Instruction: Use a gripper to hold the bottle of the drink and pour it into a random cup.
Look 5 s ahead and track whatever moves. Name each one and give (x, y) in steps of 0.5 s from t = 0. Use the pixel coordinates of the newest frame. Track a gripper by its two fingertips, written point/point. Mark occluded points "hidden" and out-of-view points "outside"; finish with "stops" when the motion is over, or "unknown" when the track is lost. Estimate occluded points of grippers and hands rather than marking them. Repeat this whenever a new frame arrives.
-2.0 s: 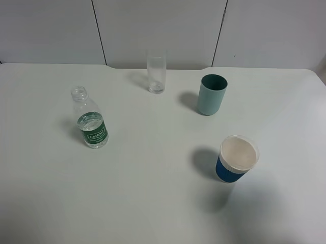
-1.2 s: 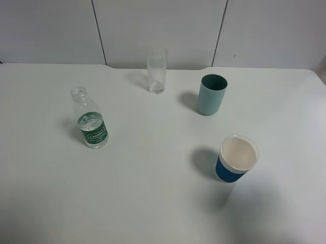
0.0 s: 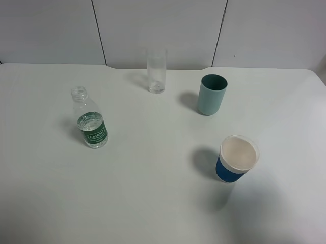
black robot gripper: outside outside outside outside outside outside (13, 127)/(0, 102) (53, 136)/(21, 108) (66, 143)/(35, 117) (74, 138)/(40, 117) (81, 142)/(46, 129)

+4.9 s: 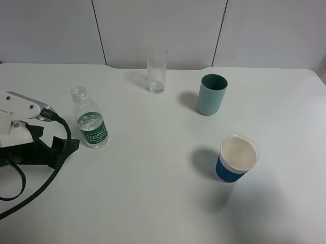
clear plastic water bottle with green label: (90, 119) (90, 119) (90, 119) (90, 119) (90, 119) (91, 119) (91, 117) (90, 114) (85, 98) (80, 74) (88, 60)
black robot gripper: (79, 142)/(43, 129) (91, 141)/(59, 128) (104, 137)/(73, 125) (107, 148)/(78, 135) (111, 142)/(82, 130) (113, 132)/(84, 121) (112, 127)/(84, 117) (110, 125)/(85, 116) (107, 110)/(82, 101) (103, 87)/(79, 80) (106, 74)/(84, 66)

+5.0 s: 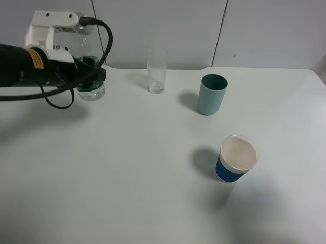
clear plastic water bottle with green label: (88, 60) (93, 54) (106, 45) (95, 37) (100, 39) (107, 37) (115, 36) (122, 34) (120, 32) (117, 29) (117, 27)
black robot gripper: (106, 74)/(84, 66) (112, 70)/(90, 60) (125, 74)/(103, 57) (117, 63)/(95, 46) (114, 62)/(98, 40) (119, 58)/(105, 36) (124, 53)/(111, 31) (129, 49)/(118, 27) (124, 45)/(114, 23) (118, 41)/(110, 19) (116, 38)/(109, 16)

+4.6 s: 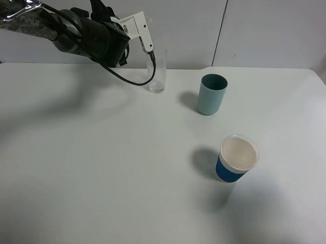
clear plastic water bottle with green label: (117, 28) (117, 26) (117, 24) (117, 23) (116, 21) (115, 20) stops
black robot gripper: (117, 40)/(109, 17) (116, 38)/(109, 15) (115, 36)/(110, 13) (114, 34)/(109, 11) (111, 32)/(108, 9) (109, 31)/(107, 8) (108, 30)/(107, 7) (108, 30)/(107, 7) stops

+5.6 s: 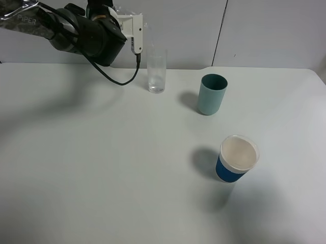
black robot gripper: (106, 26)/(106, 4) (106, 25)/(107, 3) (106, 25)/(108, 3) (106, 24)/(108, 2) (106, 23)/(108, 2) (105, 23)/(109, 1) (105, 22)/(109, 1) (104, 22)/(109, 1) (104, 21)/(110, 0) stops

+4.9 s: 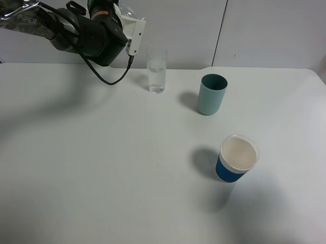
clear plastic water bottle with green label: (115, 12) (116, 12) (116, 11) (117, 10) (119, 9) (121, 6) (126, 4) (137, 3) (147, 1) (143, 2) (115, 3)
black robot gripper: (103, 20)/(112, 0) (103, 19)/(113, 0) (104, 18)/(114, 0) (104, 17)/(115, 0) (105, 16)/(117, 0) (107, 13)/(119, 0) (116, 11)/(124, 0) (135, 10)/(132, 0) (155, 9)/(139, 0) (158, 12)/(135, 0) (132, 8)/(108, 1)

